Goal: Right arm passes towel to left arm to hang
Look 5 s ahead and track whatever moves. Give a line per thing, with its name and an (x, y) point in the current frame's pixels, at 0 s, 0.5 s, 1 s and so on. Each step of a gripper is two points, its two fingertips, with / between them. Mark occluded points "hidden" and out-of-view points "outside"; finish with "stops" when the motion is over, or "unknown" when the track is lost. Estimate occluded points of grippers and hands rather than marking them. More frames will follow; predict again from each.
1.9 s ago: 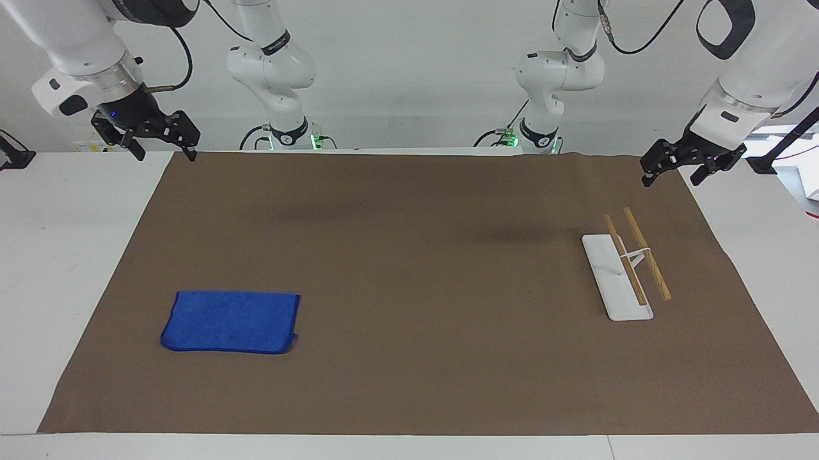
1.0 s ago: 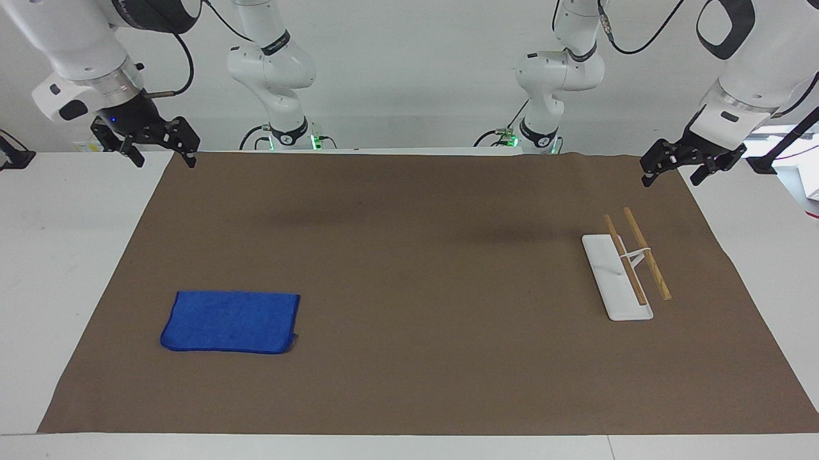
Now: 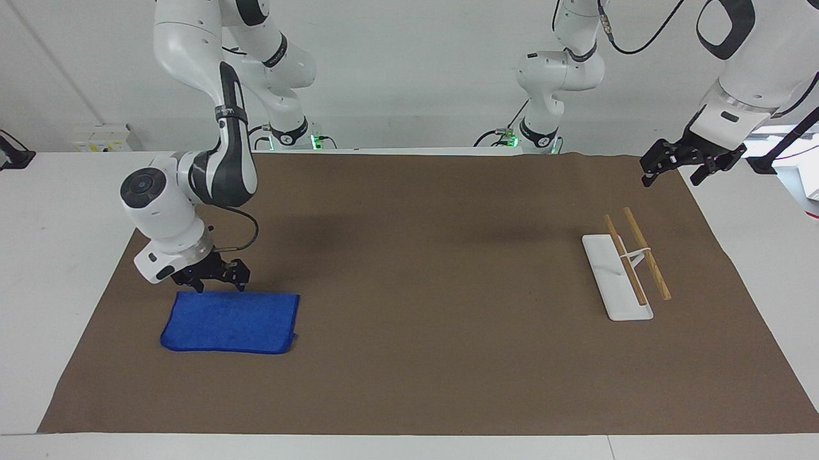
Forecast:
blue towel: (232, 321) (232, 321) (232, 321) (244, 315) (294, 291) (387, 246) (462, 223) (482, 219) stops
robot's left gripper: (649, 183)/(694, 182) (649, 183)/(694, 182) (649, 183)/(694, 182) (649, 183)/(694, 182) (647, 181)/(692, 180) (635, 184)/(673, 173) (563, 201)/(581, 176) (536, 204)/(533, 174) (535, 211)/(529, 188) (532, 212)/(527, 193) (523, 211)/(519, 193)
robot's right gripper: (204, 291)/(242, 290) (217, 306)/(251, 305) (223, 306)/(251, 304) (236, 305)/(238, 304) (285, 268)/(286, 268) (390, 226)/(391, 226) (467, 202)/(468, 203) (481, 199)/(482, 200) stops

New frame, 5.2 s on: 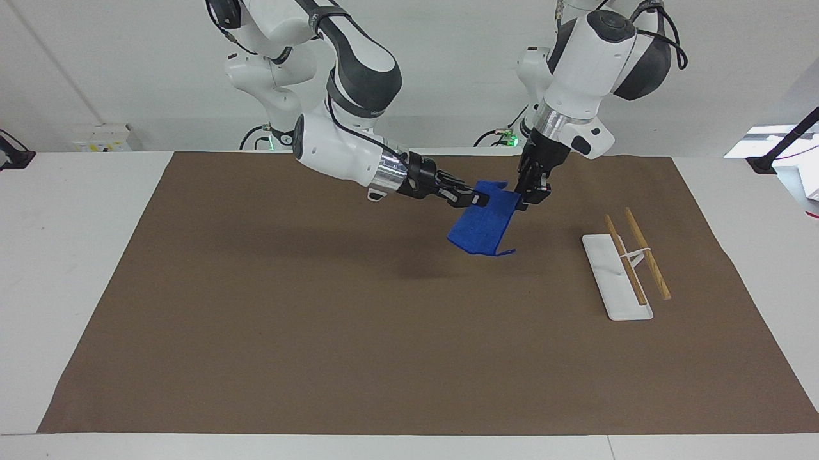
blue towel: (485, 220) (484, 221) (503, 230) (505, 234) (551, 229) (605, 240) (643, 254) (649, 255) (648, 259) (647, 261) (637, 264)
robot's left gripper: (521, 210)/(519, 197) (520, 204)/(519, 204) (519, 204)/(519, 204) (534, 202)/(534, 201) (578, 192)/(578, 192) (664, 211)/(664, 211) (715, 228)/(716, 228) (717, 229)/(717, 229) (712, 233)/(712, 233) (713, 240)/(713, 240) (698, 248)/(698, 245)
robot's right gripper: (485, 200)/(486, 201) (485, 200)/(486, 201) (470, 199)/(485, 209) (354, 254)/(388, 254) (213, 248)/(258, 249) (164, 168)/(215, 174) (152, 153)/(201, 159) (153, 153)/(202, 159) (141, 153)/(188, 159) (145, 154)/(191, 160) (151, 157)/(198, 161)

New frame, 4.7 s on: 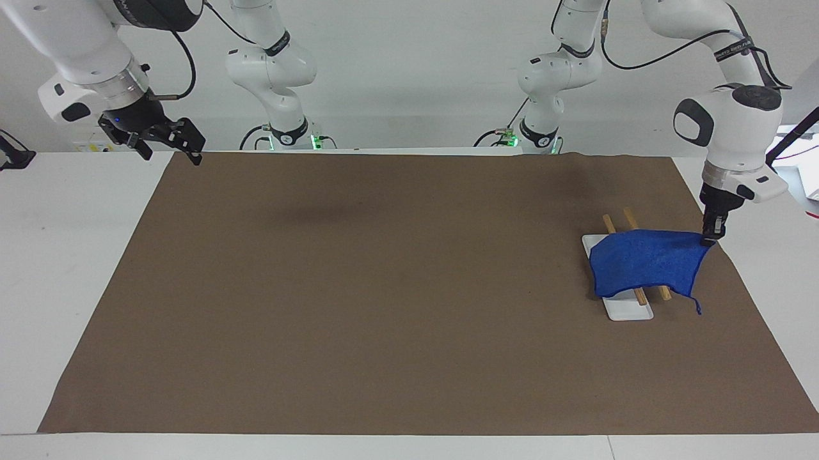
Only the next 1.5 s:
blue towel: (646, 262) (628, 266) stops
robot's left gripper: (707, 245)/(707, 244) (703, 250)/(702, 237) (722, 230)/(727, 201) (670, 179)/(702, 162)

